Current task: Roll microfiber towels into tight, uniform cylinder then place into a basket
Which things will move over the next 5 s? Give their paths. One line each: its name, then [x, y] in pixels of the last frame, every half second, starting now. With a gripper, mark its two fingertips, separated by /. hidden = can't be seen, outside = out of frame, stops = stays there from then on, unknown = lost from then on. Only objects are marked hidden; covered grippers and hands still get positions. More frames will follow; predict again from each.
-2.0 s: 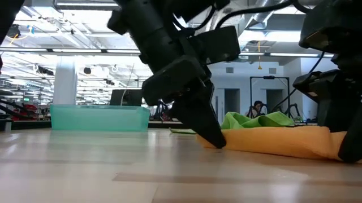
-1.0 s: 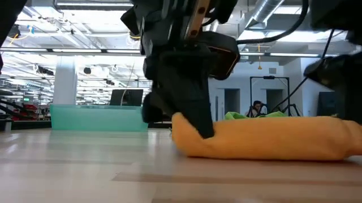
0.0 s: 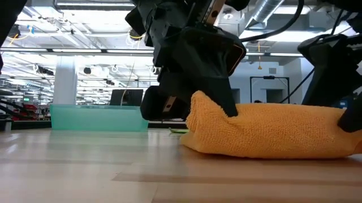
orange microfiber towel: [275, 130] [276, 129] [276, 133] [272, 137] [269, 135] [268, 135] [272, 136] [276, 138] stops
robot's left gripper: [229, 122]/[231, 119] [237, 116]/[239, 113] [233, 123]/[240, 113] [188, 142]/[191, 137] [196, 74]/[194, 70] [236, 108]/[234, 112] [230, 118]/[230, 123] [224, 131]/[224, 137] [235, 105]/[234, 110] [228, 130]/[228, 133] [219, 145]/[219, 147]
robot's right gripper: [349, 124]/[304, 111] [341, 128]/[315, 122] [331, 137]/[325, 136] [319, 141]/[314, 141] [311, 139]/[307, 138] [299, 138]/[296, 139] [306, 139]/[304, 140] [311, 140]/[309, 141] [307, 141]/[306, 141] [313, 142]/[311, 142] [319, 142]/[313, 144]

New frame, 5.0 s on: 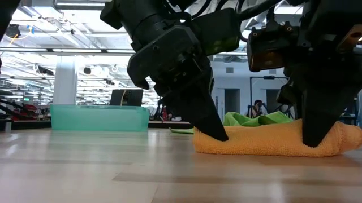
orange microfiber towel: [277, 139] [271, 138] [271, 137] [266, 134] [263, 134] [263, 137] [266, 139] [274, 139] [275, 138] [275, 136] [273, 136]
robot's left gripper: [219, 145]/[219, 147] [216, 147]/[217, 149] [216, 148]/[218, 149] [216, 148]/[218, 150] [216, 148]/[218, 149] [218, 148]/[220, 149] [221, 146]/[223, 147] [229, 136]/[231, 138] [224, 108]/[226, 109] [260, 110]/[261, 112] [241, 129]/[244, 131]
robot's right gripper: [319, 142]/[313, 144] [315, 141]/[310, 143] [324, 142]/[311, 145] [341, 126]/[318, 128] [330, 68]/[305, 78] [289, 110]/[282, 110] [305, 131]/[304, 131] [323, 153]/[321, 153] [329, 155]/[327, 155] stops

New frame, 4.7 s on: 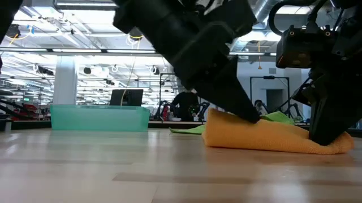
orange microfiber towel: [274, 135] [272, 136] [269, 136] [266, 136] [263, 134] [259, 133] [257, 135] [254, 135] [257, 134] [252, 133] [253, 134]
robot's left gripper: [256, 119]/[258, 121] [236, 135]/[238, 137] [227, 144]/[230, 145] [220, 148]/[223, 150] [215, 151]/[218, 153] [215, 151]/[218, 153] [217, 150]/[219, 151] [190, 114]/[191, 116] [191, 101]/[190, 104] [204, 105]/[205, 109] [208, 131]/[210, 139]
robot's right gripper: [327, 154]/[326, 154] [327, 154]/[324, 154] [321, 151]/[314, 152] [323, 93]/[311, 97] [323, 85]/[306, 83] [305, 135]/[277, 117] [288, 151]/[276, 141] [289, 150]/[287, 149] [286, 142]/[284, 142] [274, 140]/[272, 140] [280, 142]/[278, 141]

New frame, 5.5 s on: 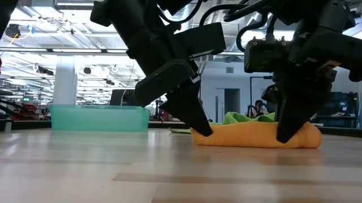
orange microfiber towel: [256, 135] [258, 135] [266, 135] [292, 136] [306, 137] [299, 137] [289, 136] [280, 136] [279, 136] [279, 137] [280, 139]
robot's left gripper: [208, 134]/[208, 135] [210, 125]/[209, 135] [212, 120]/[212, 130] [216, 140]/[217, 140] [161, 148]/[159, 144] [213, 133]/[213, 133] [268, 75]/[268, 75] [242, 124]/[242, 124] [246, 86]/[246, 86] [248, 119]/[248, 119] [240, 144]/[240, 144]
robot's right gripper: [291, 144]/[289, 144] [293, 145]/[291, 145] [295, 146]/[292, 146] [321, 147]/[317, 148] outside outside/[360, 153] [320, 144]/[318, 148] [316, 143]/[314, 147] stops

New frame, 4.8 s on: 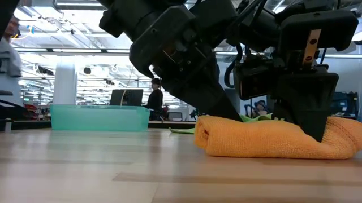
orange microfiber towel: [279, 139] [281, 140] [279, 138] [277, 136] [277, 136] [277, 136] [277, 137] [277, 139] [274, 139] [272, 136] [269, 135]
robot's left gripper: [241, 126]/[241, 126] [237, 157]/[237, 157] [232, 160]/[232, 160] [232, 160]/[232, 160] [232, 160]/[232, 160] [232, 159]/[232, 159] [232, 160]/[232, 160] [232, 160]/[232, 160] [231, 150]/[231, 150] [199, 99]/[199, 99] [212, 98]/[212, 100]
robot's right gripper: [317, 143]/[315, 146] [315, 137]/[309, 151] [325, 121]/[316, 136] [295, 75]/[286, 83] [314, 76]/[294, 77] [305, 59]/[291, 59] [307, 87]/[292, 85] [338, 130]/[297, 116] [323, 168]/[303, 157] [316, 162]/[309, 159] [304, 154]/[298, 151]

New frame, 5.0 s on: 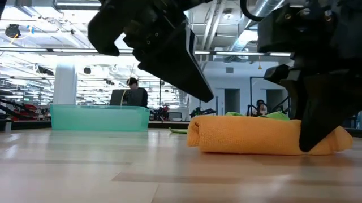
orange microfiber towel: [269, 135] [261, 135] [259, 136] [267, 140] [271, 142] [272, 140] [275, 133] stops
robot's left gripper: [212, 98]/[212, 100] [217, 123]/[215, 131] [213, 143]/[213, 146] [194, 151]/[194, 145] [182, 160]/[183, 154] [168, 169]/[156, 158] [164, 126]/[144, 125] [191, 76]/[181, 81] [234, 23]/[221, 4] [236, 72]/[223, 60] [209, 94]/[198, 96]
robot's right gripper: [304, 154]/[298, 151] [285, 144]/[281, 142] [309, 150]/[303, 149] outside [355, 150]/[348, 156] [348, 154]/[342, 159] [340, 155]/[335, 160] [339, 155]/[333, 160] [338, 155]/[333, 160] [341, 164]/[336, 168] [342, 161]/[336, 166]

